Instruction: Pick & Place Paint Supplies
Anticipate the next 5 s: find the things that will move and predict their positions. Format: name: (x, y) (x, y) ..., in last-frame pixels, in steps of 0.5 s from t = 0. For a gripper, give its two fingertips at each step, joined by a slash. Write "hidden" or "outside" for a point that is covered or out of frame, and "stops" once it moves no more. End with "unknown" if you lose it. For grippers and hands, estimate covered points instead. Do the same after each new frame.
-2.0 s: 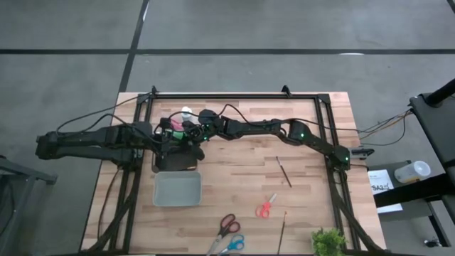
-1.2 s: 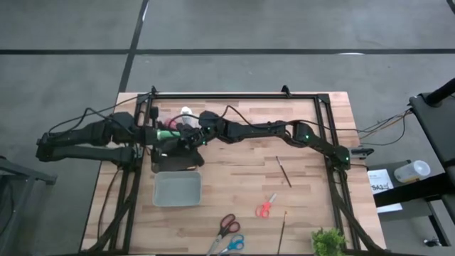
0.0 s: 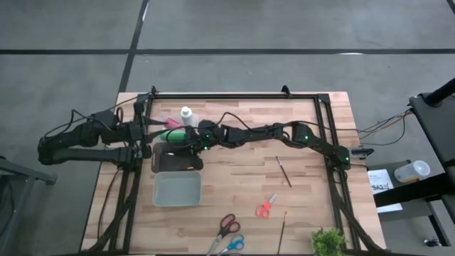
short black paintbrush: (284, 171) (284, 171) (284, 171) (284, 171) (284, 171) (284, 171) (284, 171) (284, 171) (284, 171) (284, 171) (274, 165)
robot's right gripper: (174, 155)/(174, 155) (170, 152)/(170, 152) (170, 153)/(170, 153) (170, 150)/(170, 148) (171, 153)/(171, 147) (190, 152)/(190, 147) (235, 149)/(237, 144) (269, 159)/(273, 156) (277, 162)/(281, 159) (275, 163)/(279, 160) (277, 161)/(277, 161)

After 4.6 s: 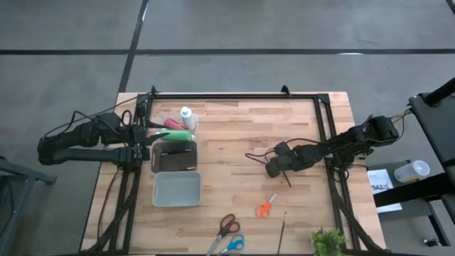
short black paintbrush: (284, 171) (271, 164) (259, 156) (246, 149) (239, 146) (237, 142) (237, 141) (237, 141) (235, 142) (232, 143) (226, 143)
robot's left gripper: (169, 127)/(170, 133) (169, 127)/(170, 133) (169, 127)/(170, 133) (169, 127)/(170, 133) (169, 127)/(170, 133) (169, 127)/(170, 133) (174, 134)/(174, 139) (200, 139)/(200, 144) (220, 139)/(220, 144) (230, 141)/(230, 146) (231, 143)/(231, 148)
robot's right gripper: (276, 162)/(279, 160) (277, 161)/(277, 161) (262, 153)/(262, 153) (241, 143)/(241, 143) (234, 143)/(234, 142) (233, 135)/(233, 135) (233, 136)/(233, 136) (233, 136)/(233, 135) (233, 136)/(233, 135) (227, 138)/(228, 138) (220, 140)/(221, 139)

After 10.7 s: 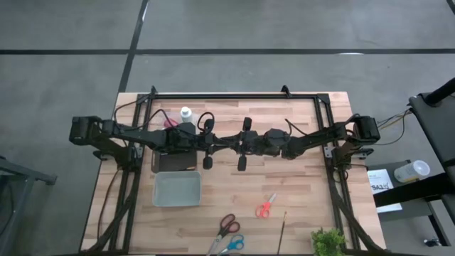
short black paintbrush: (225, 143) (225, 142) (225, 143) (223, 142) (216, 142) (194, 144) (179, 154) (179, 158) (179, 162) stops
robot's left gripper: (230, 146)/(230, 147) (230, 146)/(230, 147) (230, 146)/(230, 147) (230, 146)/(230, 147) (224, 142)/(224, 143) (195, 142)/(196, 143) (173, 154)/(173, 155) (172, 161)/(172, 162) (174, 159)/(174, 161) stops
robot's right gripper: (220, 139)/(220, 139) (221, 136)/(222, 134) (220, 139)/(222, 131) (220, 140)/(223, 130) (222, 137)/(226, 128) (227, 134)/(233, 126) stops

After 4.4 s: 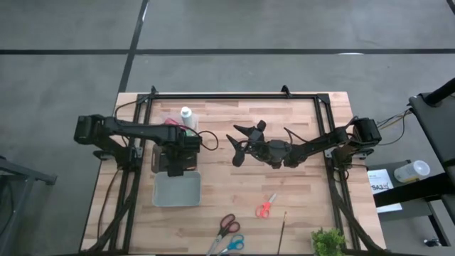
robot's left gripper: (176, 159)/(176, 161) (176, 159)/(176, 161) (193, 150)/(193, 152) (214, 132)/(214, 135) (203, 120)/(203, 124) (191, 132)/(191, 135) stops
robot's right gripper: (226, 135)/(233, 126) (226, 135)/(233, 126) (226, 135)/(233, 126) (226, 135)/(233, 126) (226, 135)/(233, 126) (226, 136)/(232, 128) (230, 144)/(234, 133) (261, 145)/(266, 136) (274, 159)/(282, 153) (272, 177)/(280, 171) (277, 189)/(285, 182)

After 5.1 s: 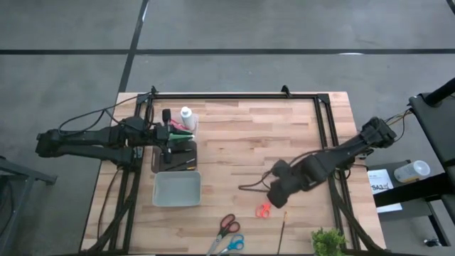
robot's left gripper: (193, 135)/(193, 137) (193, 135)/(193, 138) (192, 138)/(192, 141) (188, 144)/(187, 147) stops
robot's right gripper: (278, 192)/(286, 185) (284, 205)/(292, 198) (284, 223)/(292, 217) (286, 235)/(294, 230) (282, 236)/(290, 230) (286, 233)/(295, 229) (279, 227)/(288, 225) (280, 222)/(289, 220) (280, 219)/(289, 217) (280, 219)/(289, 218) (287, 218)/(287, 218)

